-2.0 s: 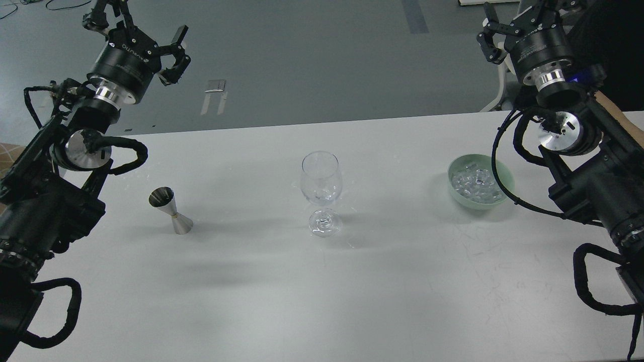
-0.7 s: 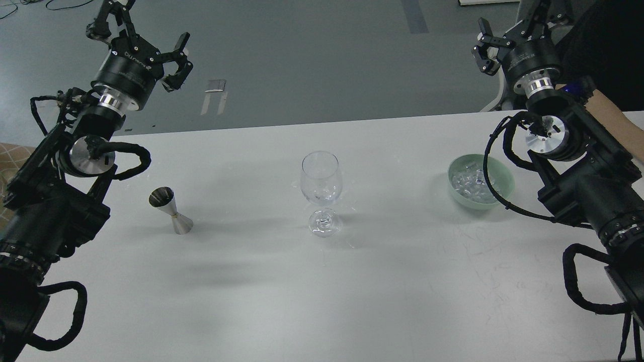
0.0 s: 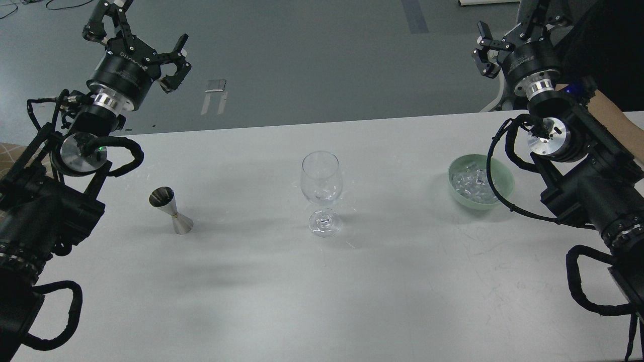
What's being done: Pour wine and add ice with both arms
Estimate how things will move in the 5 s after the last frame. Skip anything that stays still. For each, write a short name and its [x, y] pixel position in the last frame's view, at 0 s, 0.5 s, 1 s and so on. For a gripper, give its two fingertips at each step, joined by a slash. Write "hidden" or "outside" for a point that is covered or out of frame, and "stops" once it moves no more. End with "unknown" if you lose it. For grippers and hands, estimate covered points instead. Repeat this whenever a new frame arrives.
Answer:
robot's left gripper: outside/[182, 33] outside/[184, 31] outside/[193, 33] outside/[172, 25] [85, 21]/[143, 56] [50, 110]/[111, 131] [68, 178]/[123, 194] [102, 213]/[152, 225] [130, 214]/[175, 228] [141, 211]/[184, 224] [153, 200]/[195, 214]
robot's right gripper: outside/[483, 24] outside/[465, 26] outside/[465, 25] outside/[466, 24] outside/[466, 27] outside/[467, 27] outside/[465, 28] outside/[461, 32] stops

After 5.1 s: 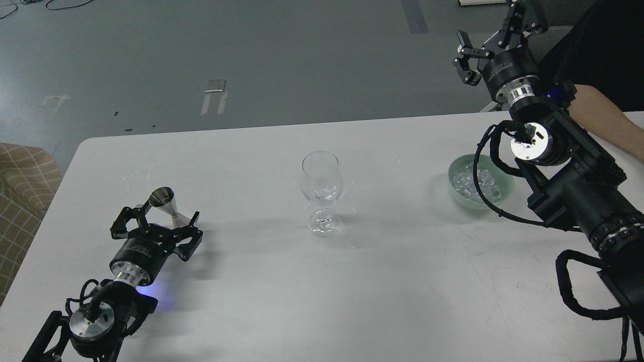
steel jigger: [171, 210] [172, 210] [173, 210] [172, 210] [171, 209] [176, 205] [176, 199] [176, 179] [193, 156] [216, 145] [236, 141]
robot's left gripper: [153, 199]/[195, 213] [167, 195]/[198, 207] [167, 197]/[196, 208] [169, 195]/[195, 205] [172, 197]/[189, 203] [176, 195]/[186, 198] [179, 191]/[183, 193] [182, 170]/[184, 171] [202, 146]/[203, 147] [229, 136]/[230, 137] [257, 129]/[259, 131]

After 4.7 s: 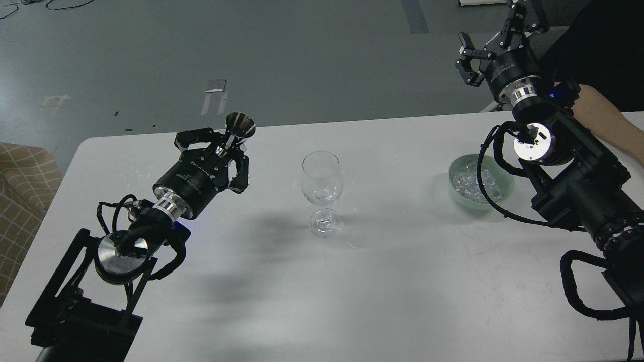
steel jigger: [227, 140] [244, 143] [261, 146] [268, 145] [272, 141] [274, 138] [277, 137] [280, 137] [275, 132] [267, 125] [245, 124]
robot's left gripper: [240, 130]/[241, 131] [269, 130]/[270, 132] [274, 134]/[275, 136] [280, 134]/[281, 136] [287, 129]/[288, 132] [282, 127]/[283, 129] [285, 123]/[286, 126] [285, 123]/[286, 126] [285, 114]/[285, 117] [281, 106]/[280, 110] [245, 102]/[249, 107]

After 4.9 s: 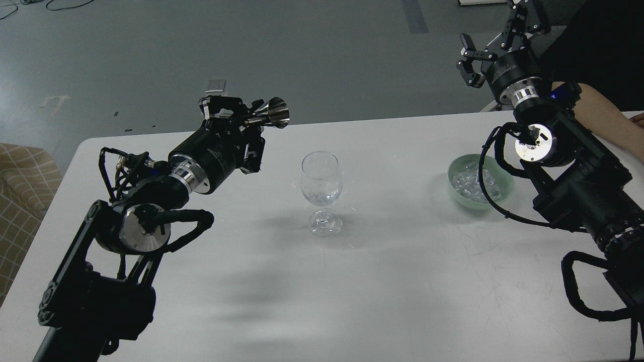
steel jigger: [253, 119] [207, 148] [164, 177] [167, 199] [171, 207] [174, 210] [173, 212] stops
robot's left gripper: [260, 104]/[263, 109] [177, 127]/[184, 130] [166, 168]/[176, 169] [163, 185]/[181, 187] [163, 189]/[184, 191] [164, 190]/[187, 192] [161, 190]/[192, 193] [155, 194]/[199, 199] [152, 200]/[196, 205] [148, 213]/[192, 218] [124, 229]/[170, 234]

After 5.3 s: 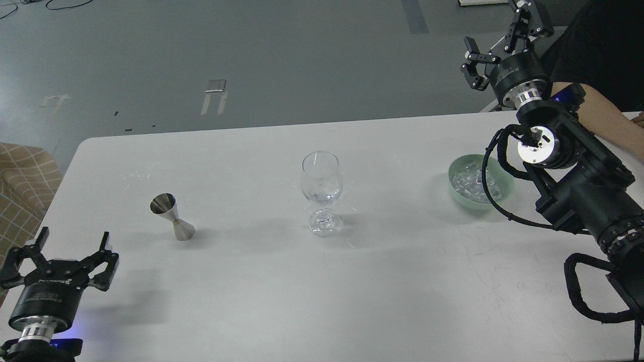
robot's left gripper: [47, 230]/[104, 234] outside/[3, 142] outside/[52, 64] [90, 45]/[129, 84] [124, 39]/[157, 80] [169, 39]/[191, 81] [183, 39]/[205, 81] stops
robot's right gripper: [509, 0]/[469, 39] outside/[469, 39] [510, 1]/[471, 39] [506, 8]/[482, 51] [499, 51]/[506, 82] [507, 126]/[541, 118] [492, 158]/[525, 145] [478, 172]/[498, 165] [470, 176]/[491, 170] stops

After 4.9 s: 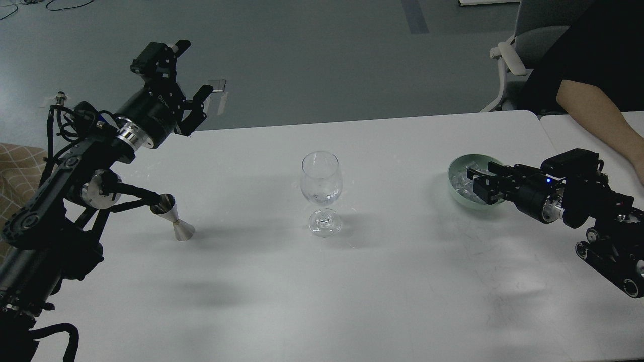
clear ice cube: [480, 175] [480, 175] [480, 175] [481, 170] [484, 118] [425, 80] [359, 102] [321, 127] [314, 147] [316, 159] [322, 194]
robot's right gripper: [468, 177]/[487, 171] [468, 179]/[485, 173] [470, 179]/[481, 176] [474, 175]/[477, 174] [480, 128]/[484, 127] [413, 87]/[415, 86] [352, 110]/[354, 108] [313, 137]/[315, 134] [307, 155]/[309, 152] [308, 165]/[313, 157] [301, 171]/[313, 154]

